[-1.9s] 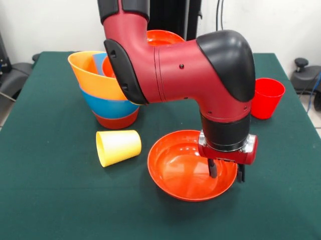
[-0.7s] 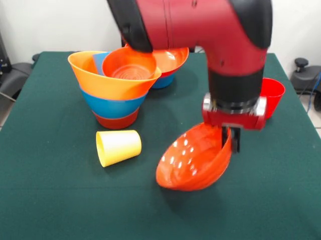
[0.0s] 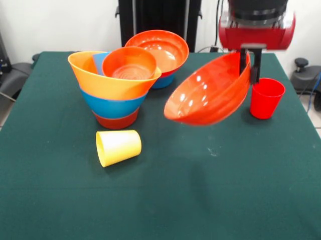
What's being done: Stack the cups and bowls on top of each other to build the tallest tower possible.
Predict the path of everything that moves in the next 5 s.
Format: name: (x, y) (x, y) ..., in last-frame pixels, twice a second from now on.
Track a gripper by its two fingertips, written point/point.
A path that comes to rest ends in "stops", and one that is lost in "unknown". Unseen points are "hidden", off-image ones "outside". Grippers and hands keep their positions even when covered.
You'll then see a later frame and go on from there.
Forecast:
wide orange bowl: (208, 89) (211, 47) (172, 20) (138, 9) (154, 71) (186, 138) (193, 155) stops
blue cup: (107, 69) (107, 69) (107, 69) (107, 69) (107, 65) (108, 62) stops
small orange bowl: (129, 67) (129, 67) (129, 67) (129, 67) (130, 74) (126, 79) (122, 78) stops
gripper: (249, 91)/(249, 91) (256, 40)/(256, 40) (219, 2)/(219, 2) outside outside outside outside (206, 32)/(182, 30) (249, 62)/(224, 61) (255, 92)/(230, 91) (243, 121)/(220, 119)

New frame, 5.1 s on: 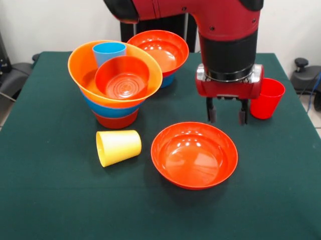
gripper: (241, 125)/(218, 123) (238, 139)/(216, 137) (236, 149)/(215, 146) (237, 151)/(215, 149) (237, 152)/(215, 149) (237, 154)/(216, 151) (240, 154)/(220, 152) (247, 155)/(227, 153) (245, 155)/(225, 153) (244, 157)/(225, 155) (245, 159)/(225, 157)

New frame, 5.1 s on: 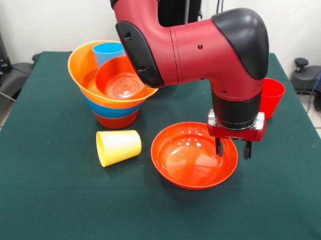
wide orange bowl: (194, 155) (196, 154) (198, 149) (191, 148) (188, 145) (183, 132) (190, 100) (188, 54) (170, 18) (155, 19) (148, 29)
gripper: (245, 159)/(225, 157) (242, 160)/(223, 157) (240, 164)/(223, 162) (232, 169)/(223, 168) (229, 160)/(223, 159) (221, 128)/(221, 128) (232, 93)/(232, 93) (241, 31)/(241, 31) outside outside (186, 15)/(186, 15)

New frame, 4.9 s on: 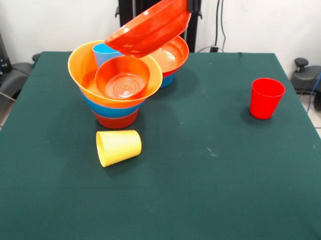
wide orange bowl: (149, 28) (143, 33) (138, 37) (137, 45) (131, 45) (129, 47) (128, 55) (127, 61) (125, 69) (123, 71) (119, 65)
gripper: (187, 13)/(187, 13) (178, 21)/(178, 21) (172, 25)/(172, 25) (168, 35)/(168, 35) (162, 35)/(162, 35) (158, 38)/(158, 38) (160, 50)/(160, 50) (158, 61)/(158, 61) (154, 74)/(154, 74) (151, 75)/(151, 75) (146, 63)/(146, 63)

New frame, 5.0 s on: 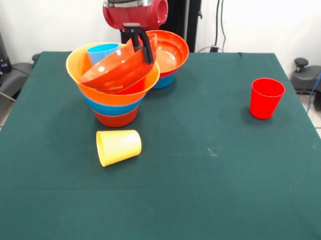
wide orange bowl: (119, 65) (116, 58) (117, 55) (118, 54) (118, 53) (124, 58) (124, 62) stops
large yellow-orange bowl: (113, 75) (110, 72) (108, 70) (108, 69) (108, 69) (114, 71) stops
blue cup: (104, 62) (100, 61) (97, 59) (95, 58) (95, 58) (98, 61) stops
small orange bowl: (120, 78) (119, 72) (119, 67) (120, 66) (120, 66) (126, 70) stops
blue bowl: (113, 94) (111, 91) (111, 89) (111, 88) (111, 88) (116, 90) stops
small red-orange bowl: (115, 110) (115, 107) (115, 105) (116, 104) (116, 104) (119, 106) stops
gripper: (146, 63)/(146, 63) (144, 53)/(144, 53) (147, 46)/(147, 46) (149, 44)/(149, 44) (150, 44)/(150, 44) (161, 47)/(146, 47) (165, 54)/(148, 54) (169, 58)/(151, 57) (162, 47)/(144, 46) (158, 4)/(138, 3) outside

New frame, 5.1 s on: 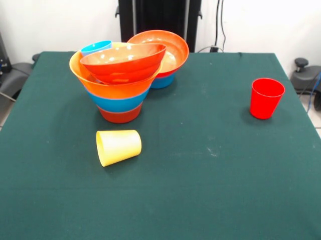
gripper: outside outside (256, 8)/(232, 9) (238, 22)/(215, 22) (218, 34)/(197, 33) (211, 40)/(191, 38) (201, 51)/(183, 50) (200, 49)/(182, 47) (202, 37)/(185, 35) (200, 39)/(183, 37) (194, 58)/(177, 56)

